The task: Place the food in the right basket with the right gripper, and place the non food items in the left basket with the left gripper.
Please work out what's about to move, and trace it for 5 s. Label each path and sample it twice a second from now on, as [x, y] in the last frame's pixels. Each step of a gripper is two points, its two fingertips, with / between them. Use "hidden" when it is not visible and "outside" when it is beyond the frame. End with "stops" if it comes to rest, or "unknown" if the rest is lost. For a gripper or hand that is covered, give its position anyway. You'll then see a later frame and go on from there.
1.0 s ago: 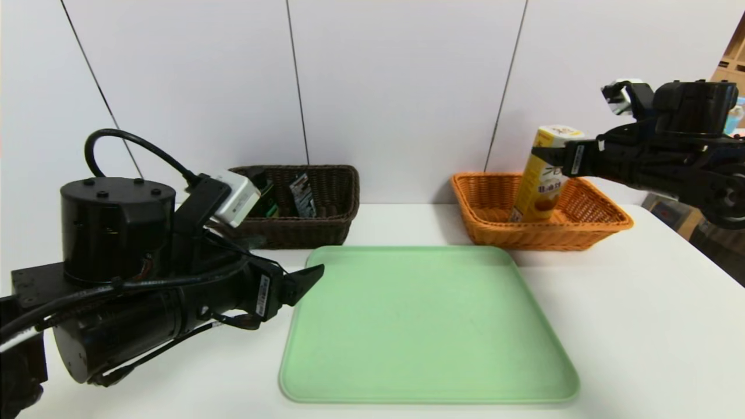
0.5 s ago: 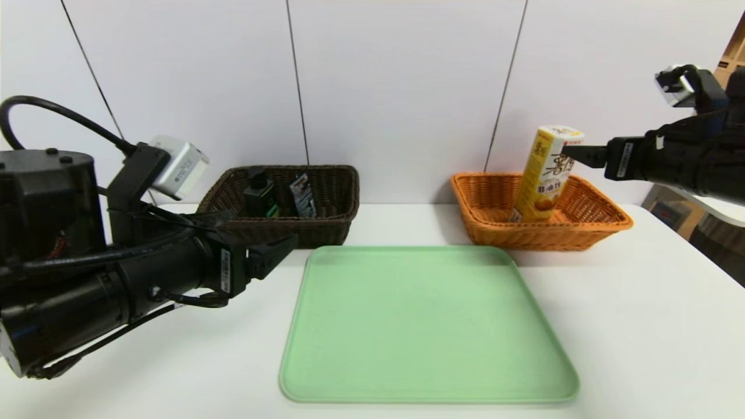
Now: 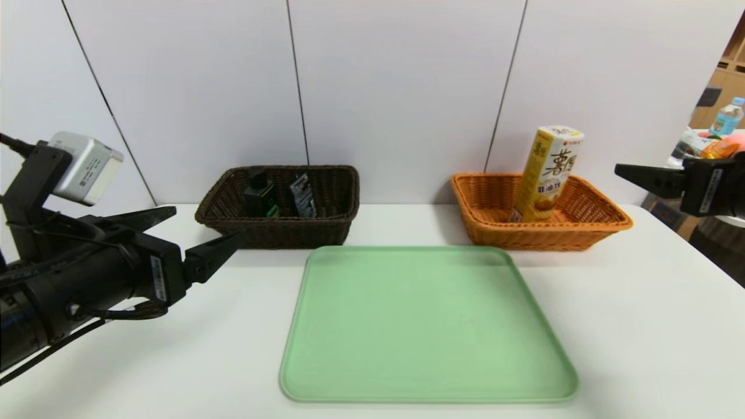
robot's left gripper: [171, 215]/[237, 234] [118, 244]/[190, 269] [64, 281]/[145, 309] [9, 339]/[99, 366] outside/[70, 393] outside/[64, 415] outside outside outside stops
robot's right gripper: [628, 169]/[695, 163] [704, 233]/outside outside outside outside outside outside outside outside outside outside

